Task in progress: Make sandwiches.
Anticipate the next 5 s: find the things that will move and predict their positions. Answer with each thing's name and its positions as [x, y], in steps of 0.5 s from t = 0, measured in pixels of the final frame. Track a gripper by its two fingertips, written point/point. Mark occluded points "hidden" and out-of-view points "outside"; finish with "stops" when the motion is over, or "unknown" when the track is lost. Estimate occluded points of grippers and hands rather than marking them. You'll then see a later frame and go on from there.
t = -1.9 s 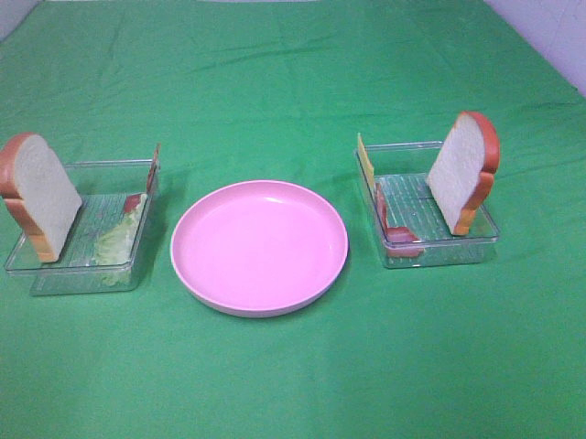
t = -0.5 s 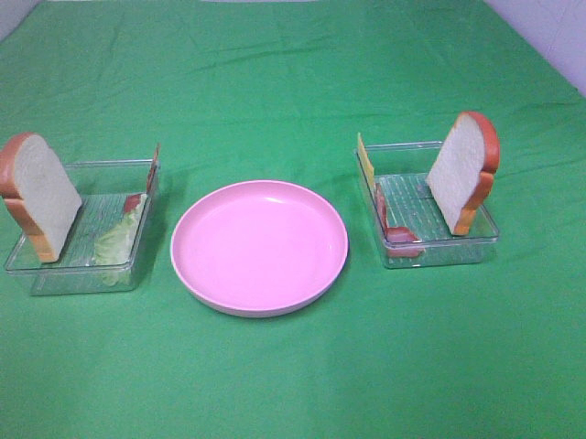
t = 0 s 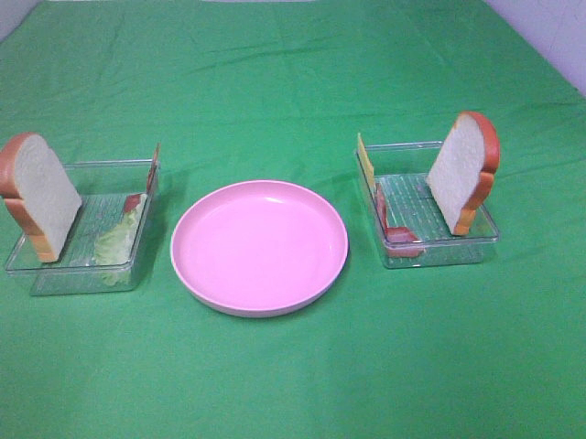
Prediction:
white bread slice: [39, 196] [39, 196] [39, 196] [39, 196] [39, 196] [39, 196] [39, 196] [39, 196] [37, 187] [18, 121] [14, 61]

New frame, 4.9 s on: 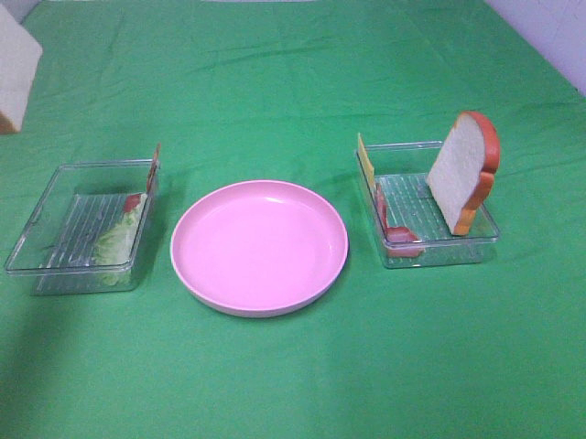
white bread slice: [4, 64] [82, 47] [191, 139] [270, 211] [278, 233] [265, 243] [255, 256] stops
left gripper: outside outside outside [237, 190]/[265, 186] [243, 213]/[286, 206] [218, 203]/[285, 192] [161, 166]/[231, 163] [86, 154]/[164, 159] [59, 178]/[135, 186] [76, 213]/[141, 221] [102, 218]/[140, 222]

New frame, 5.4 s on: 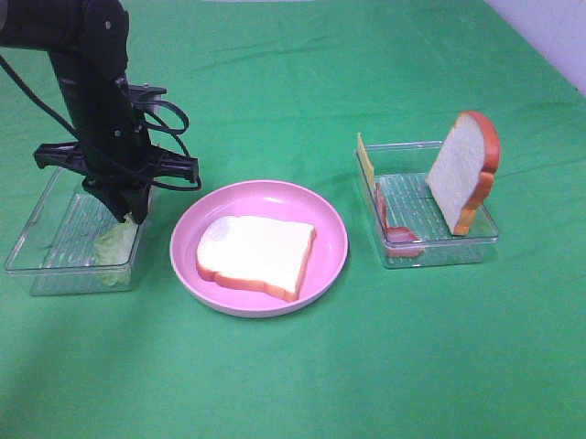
green lettuce leaf: [119, 241] [124, 233] [140, 215] [259, 205] [292, 232] [272, 246] [261, 248] stops
left gripper: [124, 221]/[139, 223] [127, 210]/[139, 212] [144, 189]/[154, 191] [250, 184]/[260, 185] [268, 212]/[277, 213] [238, 227]/[247, 228] [218, 220]/[250, 225] [181, 173]/[236, 179] [136, 124]/[200, 129] [112, 138]/[173, 141] [129, 162]/[181, 165]

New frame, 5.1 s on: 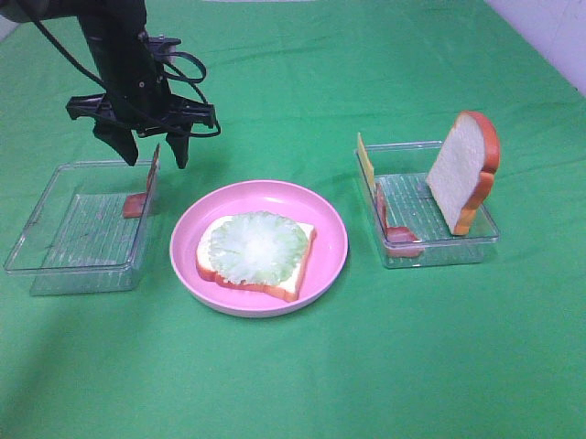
bacon strip: [144, 187] [143, 186] [143, 185] [226, 131] [306, 194] [296, 218] [277, 229] [256, 236] stops
left gripper: [132, 166]/[182, 168] [141, 161]/[170, 164] [150, 157]/[158, 160] [213, 97]/[221, 98] [303, 162]/[310, 161] [279, 192]/[287, 192] [254, 195]/[275, 200] [229, 191]/[265, 202] [208, 112]/[273, 131] outside outside

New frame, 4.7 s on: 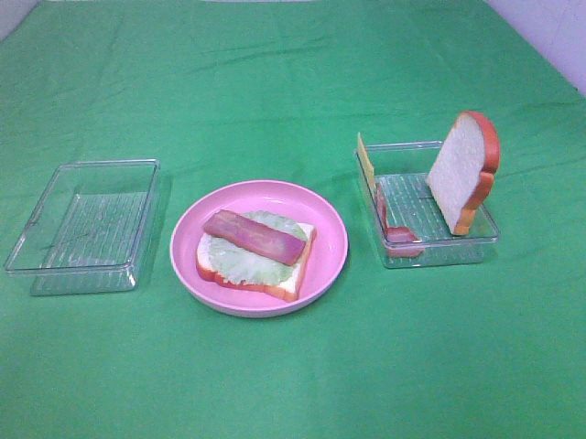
bacon strip: [394, 229] [394, 229] [394, 229] [394, 229] [394, 229] [394, 229] [394, 229] [394, 229] [395, 229] [398, 225] [398, 199]
right gripper: outside outside outside outside outside outside [471, 141]/[535, 143] [389, 162]/[447, 161] [376, 194]/[413, 192] [385, 204]/[403, 202] [391, 177]/[398, 177]

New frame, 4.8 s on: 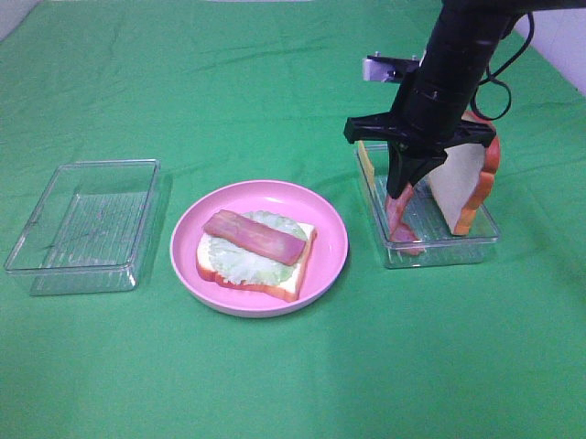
bacon strip: [400, 220] [387, 170] [271, 148] [184, 173] [197, 215] [233, 237] [241, 241] stops
right gripper: [392, 197]/[399, 196] [382, 148]/[389, 149] [272, 125]/[279, 127] [185, 145]/[191, 149] [213, 192]/[219, 195] [248, 213]/[278, 213] [263, 206]/[317, 199] [303, 159]/[361, 146] [327, 153]/[378, 143] [342, 167]/[376, 161] [358, 171]/[369, 168]

